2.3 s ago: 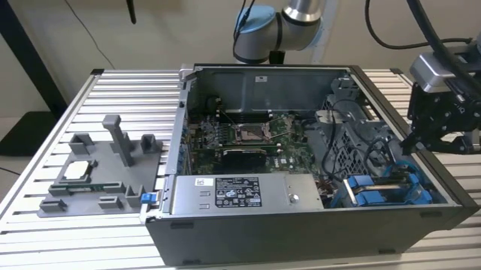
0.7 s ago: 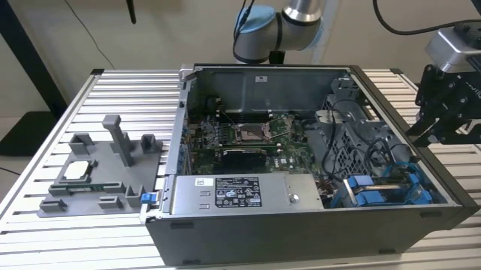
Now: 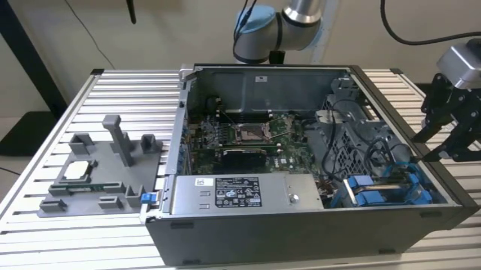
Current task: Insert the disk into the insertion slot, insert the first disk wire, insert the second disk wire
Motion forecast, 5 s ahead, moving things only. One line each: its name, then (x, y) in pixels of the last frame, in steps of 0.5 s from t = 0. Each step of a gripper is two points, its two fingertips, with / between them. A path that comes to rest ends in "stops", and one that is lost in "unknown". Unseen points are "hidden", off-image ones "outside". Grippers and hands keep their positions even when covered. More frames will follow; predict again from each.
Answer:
gripper: (417, 120)/(447, 167) (416, 127)/(446, 175) (416, 127)/(445, 175) (416, 130)/(443, 177) (416, 131)/(440, 179) (417, 130)/(437, 177) (418, 128)/(434, 175) (420, 154)/(420, 154) (418, 152)/(418, 152) (419, 145)/(419, 145) (413, 141)/(413, 141)

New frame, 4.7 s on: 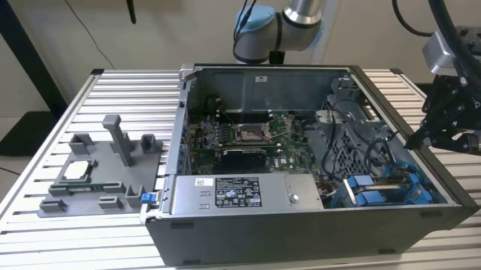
black disk cable: (377, 148) (375, 149) (373, 150) (372, 151) (369, 153) (368, 153) (369, 153) (373, 152) stops
gripper: (418, 142)/(418, 142) (409, 141)/(409, 141) (400, 145)/(400, 145) (397, 150)/(397, 150) (388, 152)/(388, 152) (382, 154)/(382, 154) (383, 160)/(383, 160) (392, 161)/(392, 161) (395, 161)/(395, 161) (391, 163)/(391, 163) (391, 163)/(391, 163)

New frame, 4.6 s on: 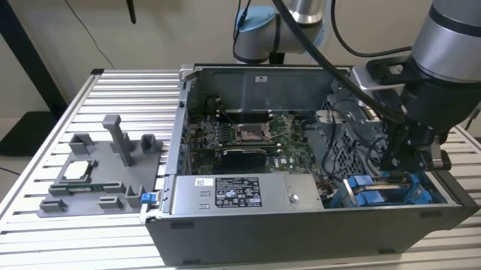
gripper: (391, 163)/(391, 163) (391, 164)/(391, 164) (392, 165)/(392, 165) (392, 166)/(392, 166) (393, 167)/(393, 167) (393, 168)/(393, 168) (393, 169)/(393, 169) (393, 170)/(393, 170) (392, 171)/(392, 171) (391, 173)/(391, 173) (382, 146)/(409, 192)

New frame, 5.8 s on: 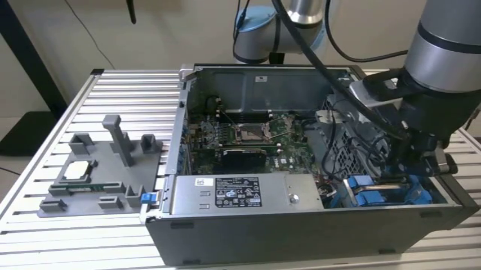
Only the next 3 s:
gripper: (387, 139)/(414, 186) (382, 141)/(409, 188) (384, 136)/(412, 183) (384, 133)/(412, 180) (384, 130)/(413, 177) (386, 125)/(415, 172) (387, 122)/(417, 170)

